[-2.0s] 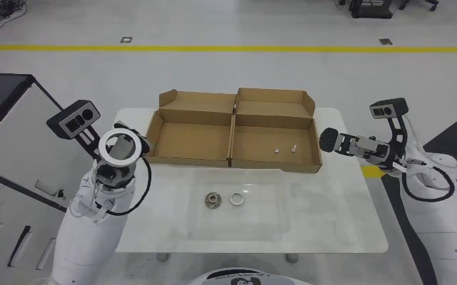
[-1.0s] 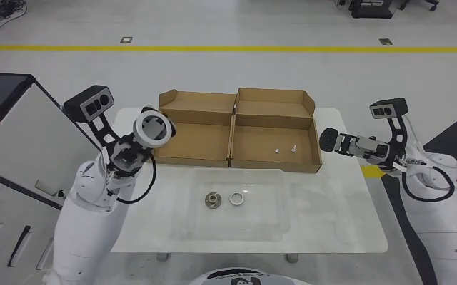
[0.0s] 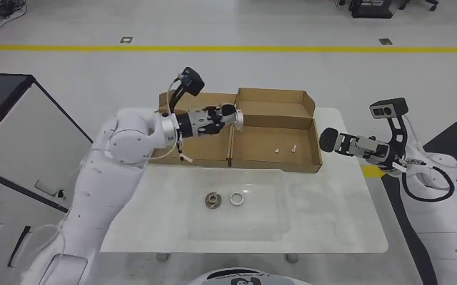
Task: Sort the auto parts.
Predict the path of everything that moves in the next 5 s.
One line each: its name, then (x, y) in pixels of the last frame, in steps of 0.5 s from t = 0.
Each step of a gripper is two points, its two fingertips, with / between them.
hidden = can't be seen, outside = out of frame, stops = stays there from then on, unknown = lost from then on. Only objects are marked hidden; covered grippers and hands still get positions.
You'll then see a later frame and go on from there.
silver metal ring: (239, 120) (236, 113) (232, 112) (216, 128) (210, 139) (209, 141) (209, 141) (209, 141) hidden hidden hidden
robot's left gripper: (238, 115)/(239, 116) (233, 108)/(233, 108) (227, 109)/(227, 109) (210, 127)/(210, 128) (204, 137)/(205, 137) (200, 138)/(205, 140) (188, 118)/(218, 136) (194, 123)/(223, 150) (206, 138)/(231, 171) (222, 146)/(242, 185) (231, 158)/(245, 201)

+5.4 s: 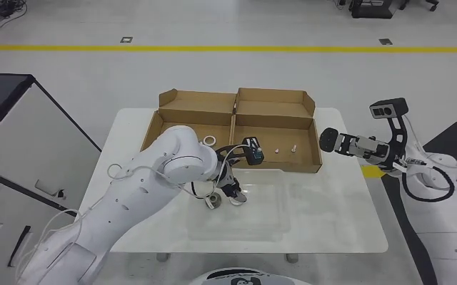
robot's left gripper: (231, 161)/(244, 204) (233, 166)/(246, 209) (235, 172)/(249, 214) (236, 185)/(243, 205) (233, 186)/(237, 203) (232, 185)/(235, 204) (236, 187)/(238, 206) (238, 190)/(238, 207) (236, 190)/(237, 207) (235, 189)/(236, 205) (236, 196)/(236, 197)

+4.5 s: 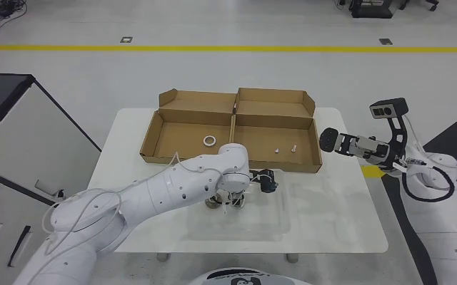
silver metal ring: (237, 202) (240, 199) (243, 195) (246, 192) (251, 185) (242, 171) (232, 160) (211, 154) (195, 148) stops
robot's left gripper: (235, 189)/(236, 205) (236, 196)/(236, 197) (242, 189)/(242, 189) (244, 185)/(244, 186) (254, 178)/(254, 179) (254, 172)/(254, 172) (240, 152)/(240, 152) (226, 148)/(226, 149) (206, 137)/(205, 138) stops

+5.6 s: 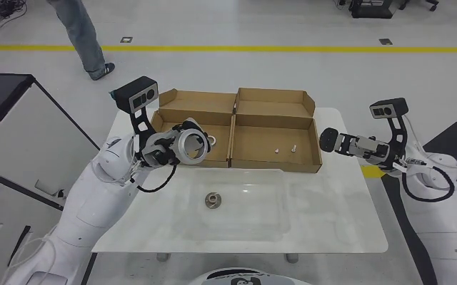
silver metal ring: (191, 147) (184, 142) (189, 145) (194, 149) (175, 140) (169, 135) (173, 138) (166, 135) (189, 129) (272, 105) (260, 86)
robot's left gripper: (206, 137)/(205, 138) (206, 137)/(205, 138) (199, 132)/(198, 133) (216, 144)/(215, 145) (183, 126)/(182, 127) (186, 125)/(185, 126) (189, 128)/(188, 129) (184, 125)/(183, 125) (196, 114)/(195, 115) (276, 105)/(277, 105) (251, 83)/(252, 83)

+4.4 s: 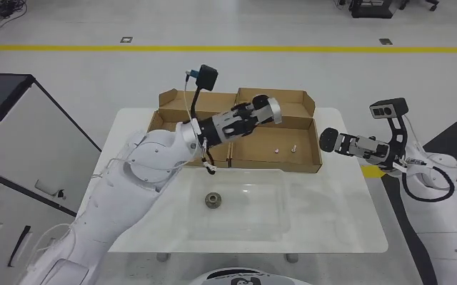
silver metal ring: (274, 110) (264, 83) (241, 99) (218, 115) (203, 128) (193, 138) (190, 142) hidden hidden hidden hidden
robot's left gripper: (276, 107)/(276, 107) (259, 82)/(259, 82) (225, 107)/(225, 107) (211, 116)/(211, 117) (195, 128)/(196, 128) (186, 141)/(186, 141) (182, 141)/(183, 142) (180, 142)/(180, 142) (171, 133)/(193, 140) (171, 120)/(207, 136) (196, 133)/(229, 161)

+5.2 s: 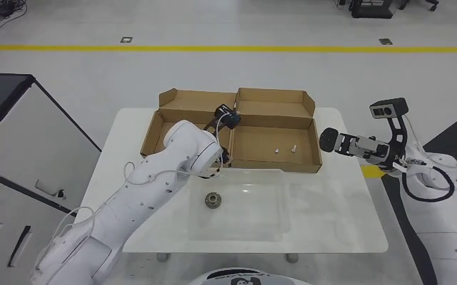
robot's left gripper: (200, 136)/(233, 163) (204, 137)/(234, 168) (214, 154)/(241, 190) (215, 158)/(242, 195) (219, 175)/(244, 210) (218, 180)/(241, 216) (212, 184)/(236, 217) (209, 188)/(230, 217) (208, 190)/(227, 215) (208, 193)/(226, 215) (214, 197)/(224, 211)

